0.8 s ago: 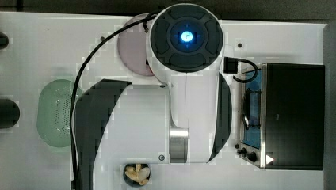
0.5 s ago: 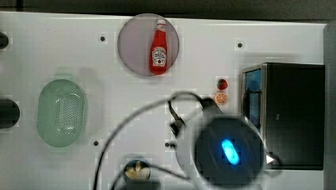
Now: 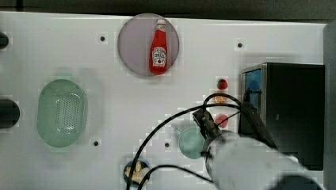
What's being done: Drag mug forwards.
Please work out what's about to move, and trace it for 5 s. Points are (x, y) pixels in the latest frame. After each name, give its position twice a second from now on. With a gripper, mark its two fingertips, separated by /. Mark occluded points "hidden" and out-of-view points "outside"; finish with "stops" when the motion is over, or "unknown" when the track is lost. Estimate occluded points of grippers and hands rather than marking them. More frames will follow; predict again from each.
green mug: (192, 142) (192, 142) hidden hidden hidden hidden hidden hidden (201, 68) (200, 56) (200, 53)
gripper: (220, 154)/(202, 121) (198, 145)/(189, 119) (199, 144)/(197, 121) (199, 137)/(199, 115) (197, 134)/(198, 123) (193, 121)/(193, 113) (199, 102)/(199, 96) (201, 81)/(201, 74) (201, 57)/(201, 49) (194, 46)/(194, 39) (196, 48)/(195, 32)

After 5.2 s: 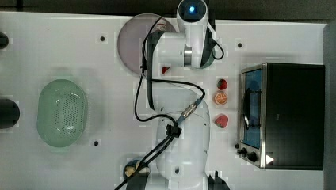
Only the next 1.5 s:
gripper: (196, 52)/(195, 31) (199, 61)/(193, 38) (208, 81)/(196, 45) (217, 121)/(203, 81)

